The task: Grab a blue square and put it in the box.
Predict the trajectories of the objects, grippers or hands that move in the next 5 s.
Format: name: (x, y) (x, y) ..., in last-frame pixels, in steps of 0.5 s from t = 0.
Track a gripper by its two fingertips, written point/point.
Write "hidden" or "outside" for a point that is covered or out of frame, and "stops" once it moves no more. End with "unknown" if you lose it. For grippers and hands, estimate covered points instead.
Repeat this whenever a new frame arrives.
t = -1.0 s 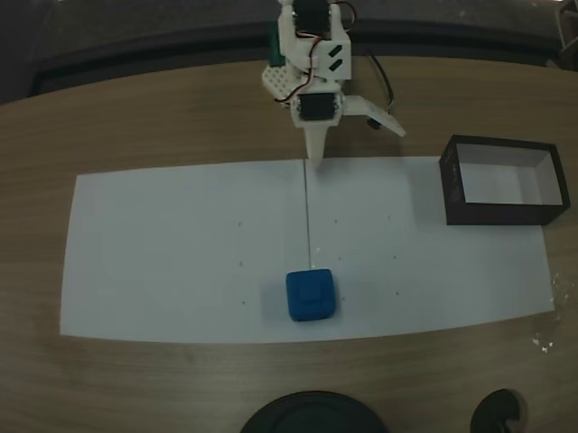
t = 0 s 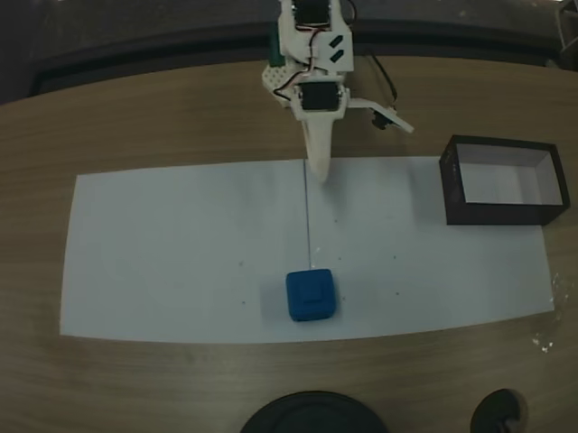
blue square block: (311, 294) (311, 294) (311, 294) (310, 292) (387, 205) (512, 95) (518, 126) (506, 150) (494, 173) (487, 188) (487, 188)
white robot gripper: (322, 182)/(314, 171) (330, 207)/(316, 187) (320, 306)/(314, 267) (309, 325)/(310, 281) (396, 218)/(374, 195) (535, 96)/(486, 87) (545, 114)/(507, 115) outside outside outside (292, 111)/(294, 107)

